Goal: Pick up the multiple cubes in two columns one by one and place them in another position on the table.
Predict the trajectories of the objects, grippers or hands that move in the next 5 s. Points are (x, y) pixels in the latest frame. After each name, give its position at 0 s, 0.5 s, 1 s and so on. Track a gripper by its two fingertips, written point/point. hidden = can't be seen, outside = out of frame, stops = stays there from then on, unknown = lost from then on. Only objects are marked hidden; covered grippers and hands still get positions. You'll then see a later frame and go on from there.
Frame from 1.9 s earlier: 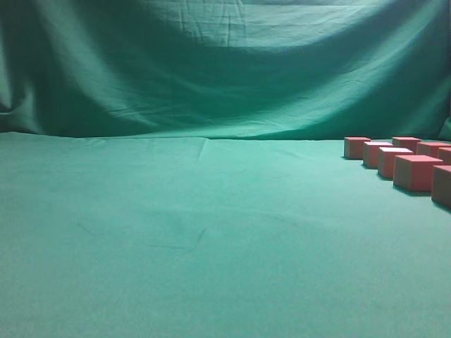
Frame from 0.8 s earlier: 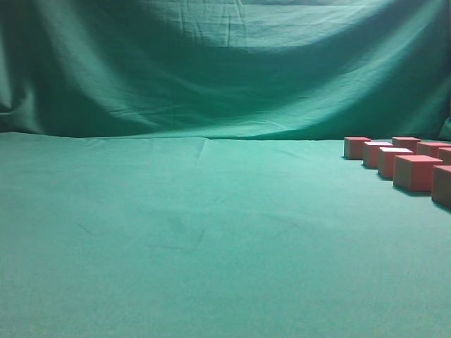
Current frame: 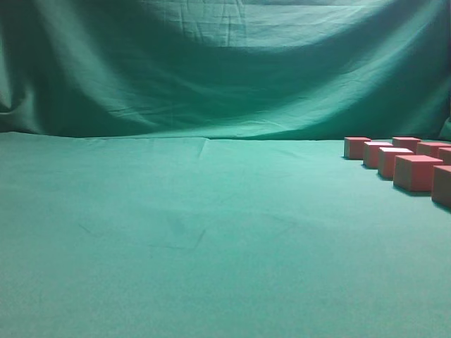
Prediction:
pink cube: (450, 188) (450, 188) (450, 188) (450, 188) (450, 188) (450, 188) (441, 132) (336, 40) (293, 117) (276, 149) (277, 150)
black robot gripper: outside outside outside (446, 123)/(450, 121) (418, 153)/(450, 150) (425, 191)/(450, 186) (419, 134)/(450, 129) (316, 40)/(356, 33) (278, 121)/(308, 116) (263, 154)/(289, 150) (263, 155)/(289, 151)

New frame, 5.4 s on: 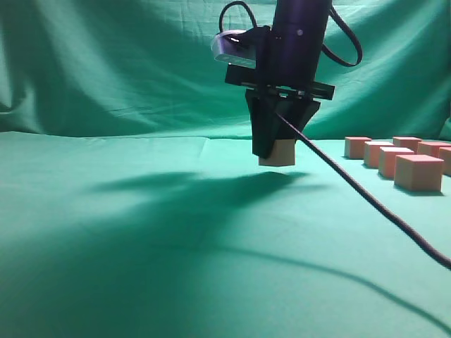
pink cube: (277, 151) (277, 157) (276, 163) stops
pink cube: hidden hidden hidden hidden hidden hidden hidden hidden (334, 28) (278, 75) (226, 130)
black robot gripper: (263, 156)/(290, 151) (245, 139)/(287, 138) (221, 94)/(280, 101) outside outside outside outside outside (317, 37)/(350, 25) (267, 84)/(288, 77) (220, 141)/(231, 137)

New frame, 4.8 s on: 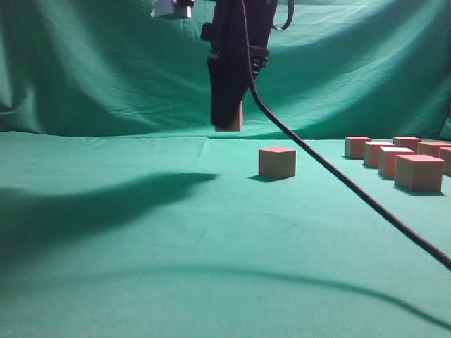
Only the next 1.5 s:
pink cube: (228, 116) (225, 152) (231, 152) (235, 151)
black robot gripper: (222, 127)/(233, 123) (219, 162)/(231, 157) (224, 162)/(237, 157) (228, 161)/(242, 157)

